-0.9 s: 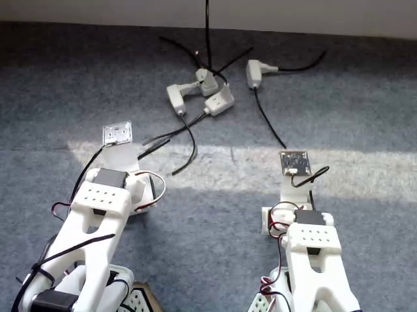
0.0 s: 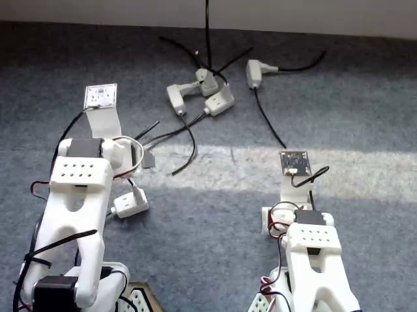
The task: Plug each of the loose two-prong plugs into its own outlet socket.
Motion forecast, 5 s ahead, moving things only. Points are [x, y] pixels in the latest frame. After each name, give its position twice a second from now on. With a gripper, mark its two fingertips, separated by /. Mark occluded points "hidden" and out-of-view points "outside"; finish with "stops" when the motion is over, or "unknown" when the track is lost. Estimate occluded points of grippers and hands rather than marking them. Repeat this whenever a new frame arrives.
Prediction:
white socket with plug and black cords: [130, 203] [130, 203] [130, 203] [130, 203] [129, 211] [132, 147] [182, 99] [203, 93] stops
left gripper: [115, 170]/[154, 166] [118, 187]/[147, 199] [120, 203]/[141, 231] [124, 203]/[139, 238] [128, 205]/[133, 223] [132, 138]/[143, 152] [184, 81]/[194, 94] [200, 84]/[214, 95] [179, 70]/[206, 79] [158, 55]/[197, 63] [136, 53]/[188, 61]
right gripper: [285, 216]/[291, 216] [284, 217]/[291, 217] [284, 218]/[291, 218] [284, 218]/[291, 218] [284, 218]/[291, 218] [284, 218]/[291, 218] [284, 218]/[291, 218] [284, 218]/[291, 218] [285, 215]/[292, 215] [286, 211]/[292, 211] [287, 205]/[293, 205]

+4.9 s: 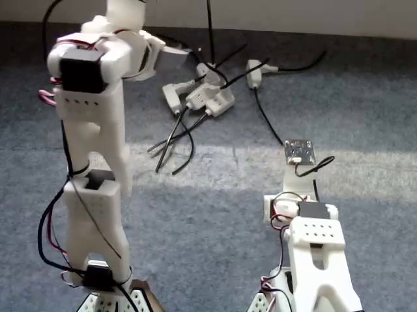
left gripper: [141, 43]/[191, 51] [117, 95]/[175, 103] [103, 143]/[164, 151] [122, 174]/[171, 179] [127, 197]/[170, 205] [124, 208]/[163, 217] [113, 189]/[137, 186] [111, 206]/[116, 207] [113, 211]/[118, 212] [116, 214]/[121, 215] [116, 214]/[121, 215]
right gripper: [287, 208]/[293, 208] [287, 194]/[293, 194] [285, 187]/[291, 187] [278, 206]/[284, 206] [277, 221]/[284, 221] [278, 228]/[285, 228] [278, 228]/[285, 228] [280, 227]/[286, 227] [283, 221]/[289, 221] [285, 217]/[291, 217] [285, 217]/[291, 217]

